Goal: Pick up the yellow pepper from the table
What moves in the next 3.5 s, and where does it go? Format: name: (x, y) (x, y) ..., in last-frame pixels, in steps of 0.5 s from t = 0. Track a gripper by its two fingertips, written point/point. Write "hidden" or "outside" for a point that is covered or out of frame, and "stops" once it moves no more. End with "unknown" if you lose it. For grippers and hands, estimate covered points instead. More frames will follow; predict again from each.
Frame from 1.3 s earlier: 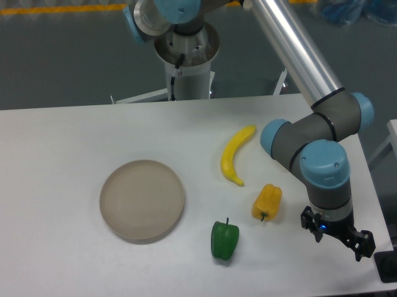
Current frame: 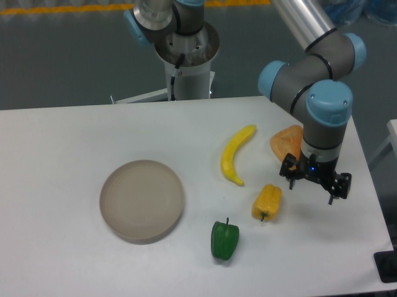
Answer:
yellow pepper: (267, 202) (267, 202) (267, 202) (266, 202) (266, 203) (278, 203) (291, 203) (302, 202)
gripper: (330, 199)/(294, 186) (298, 199)/(265, 185) (282, 197)/(251, 183) (283, 200)/(253, 186) (274, 202)/(260, 196) (291, 208)/(278, 203) (312, 200)/(298, 194) (312, 201)/(299, 195)

